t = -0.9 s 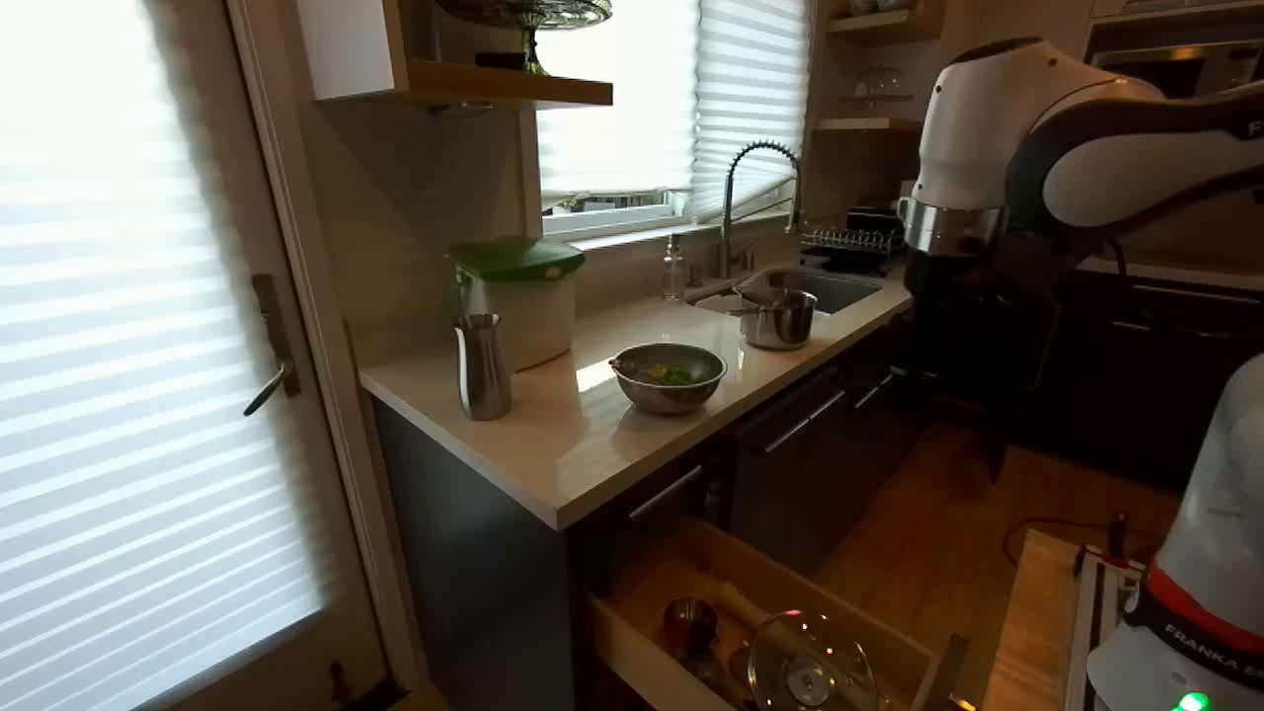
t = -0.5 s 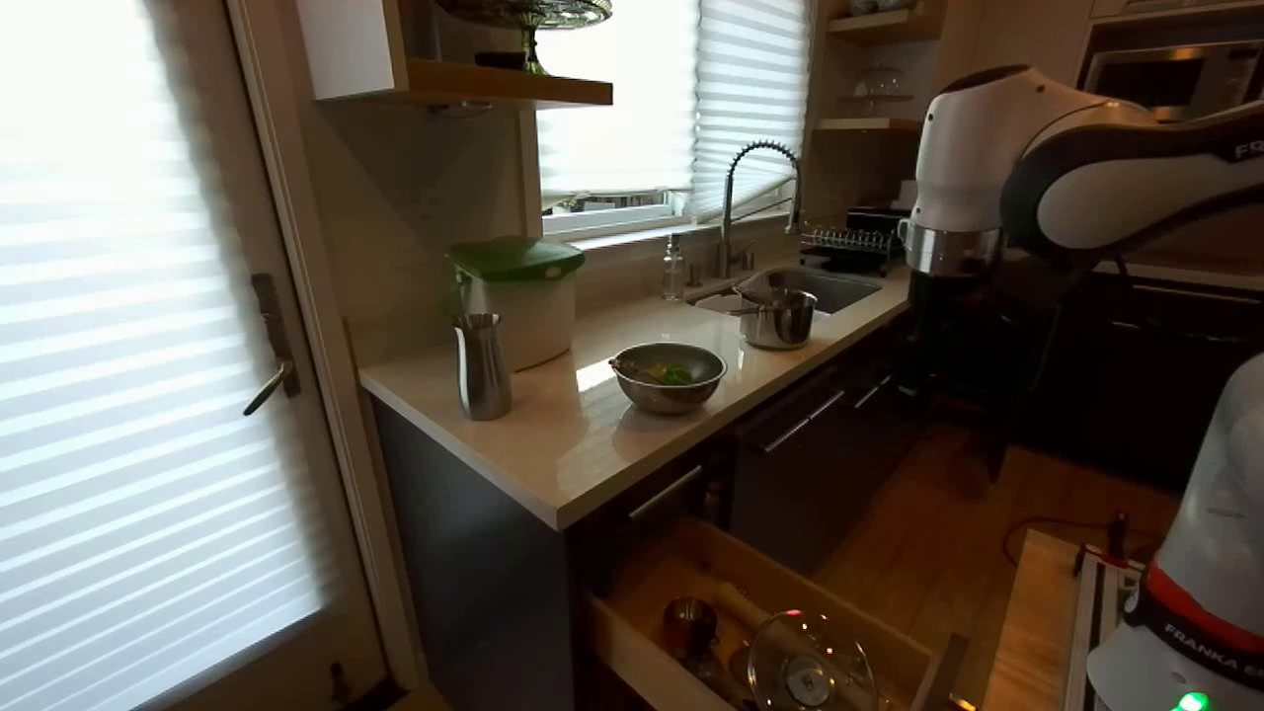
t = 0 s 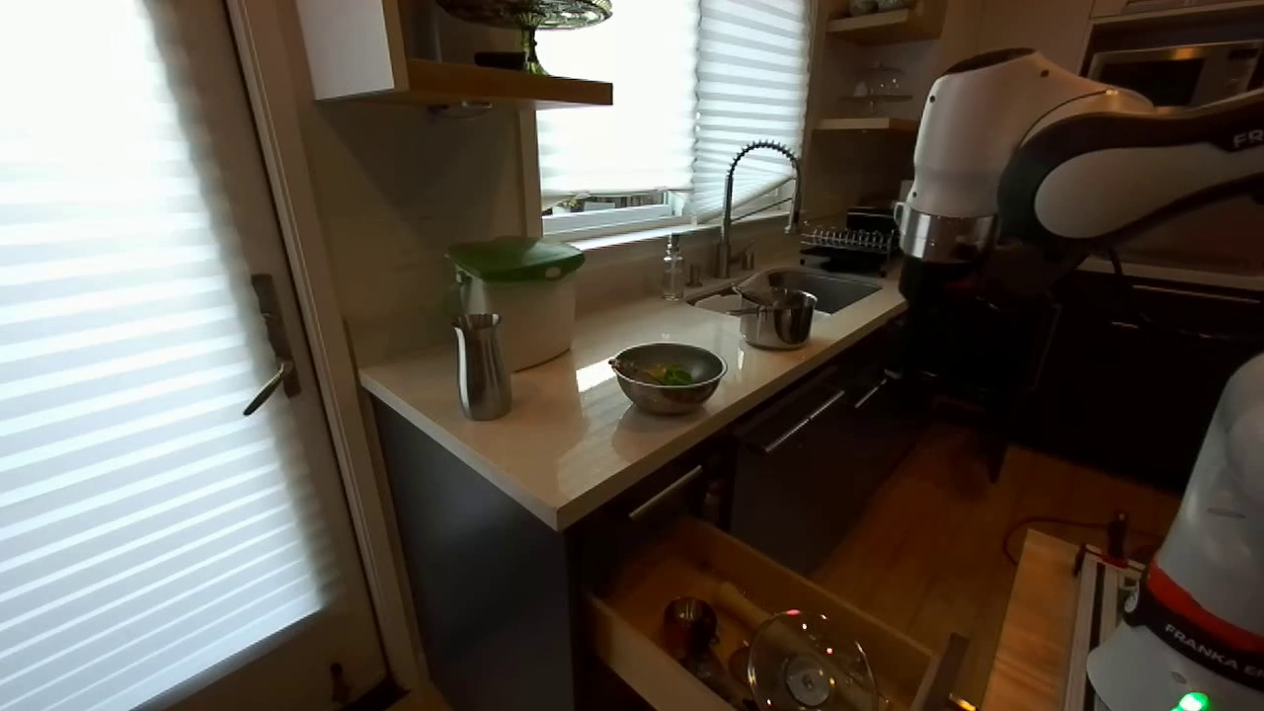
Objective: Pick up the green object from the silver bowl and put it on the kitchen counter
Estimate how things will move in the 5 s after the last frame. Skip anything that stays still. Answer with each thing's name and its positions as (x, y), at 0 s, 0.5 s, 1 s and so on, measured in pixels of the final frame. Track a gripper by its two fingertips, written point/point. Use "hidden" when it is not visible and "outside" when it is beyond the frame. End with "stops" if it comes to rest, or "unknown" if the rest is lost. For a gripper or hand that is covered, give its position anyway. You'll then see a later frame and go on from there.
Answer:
gripper: (932, 359)/(894, 389) (885, 316)/(843, 343) (877, 312)/(836, 338) (804, 274)/(772, 299) (755, 290)/(731, 318) (756, 282)/(735, 312) (732, 304)/(721, 336) (729, 303)/(721, 337) (704, 325)/(698, 357) (686, 349)/(685, 370) (679, 360)/(678, 380)

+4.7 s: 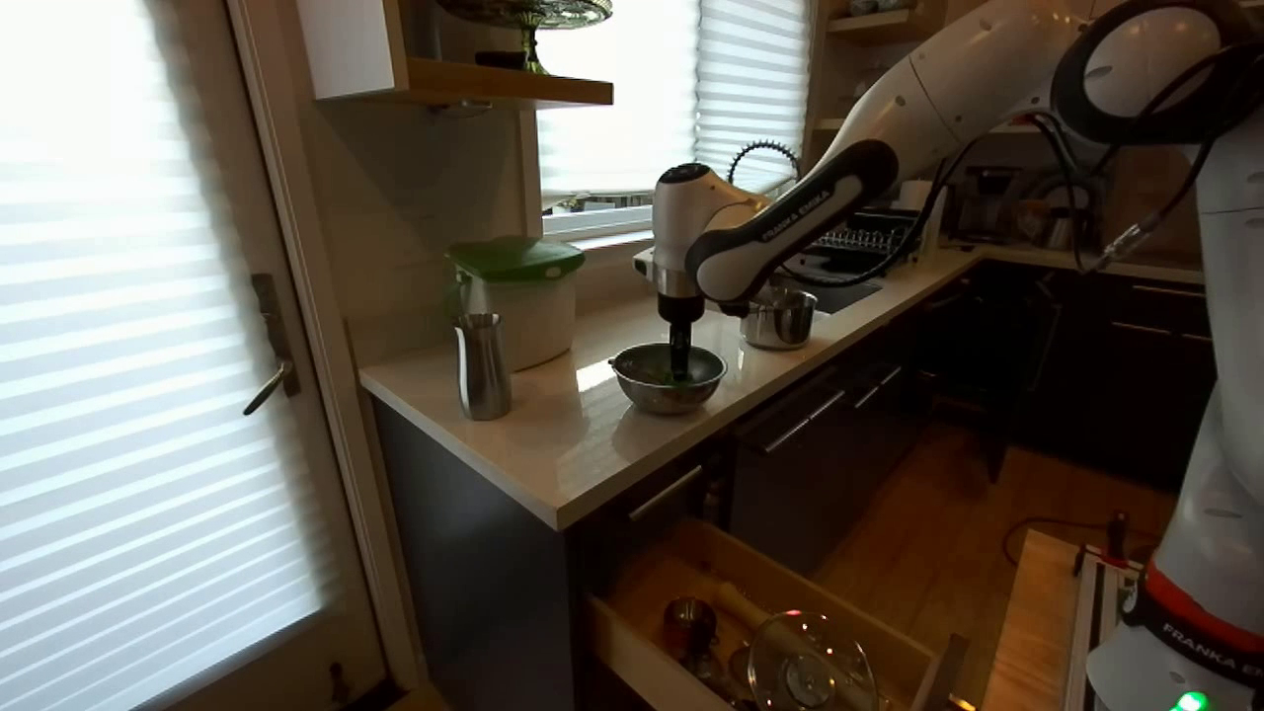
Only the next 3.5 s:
small green object: (675, 377) (675, 377) (680, 346) (687, 299) (692, 312) (690, 323) (687, 333) (684, 343)
gripper: (681, 355)/(681, 377) (676, 365)/(676, 376) (669, 336)/(669, 347) (688, 282)/(683, 292) (697, 299)/(688, 307) (687, 328)/(678, 335) (691, 322)/(672, 339) (714, 297)/(694, 326)

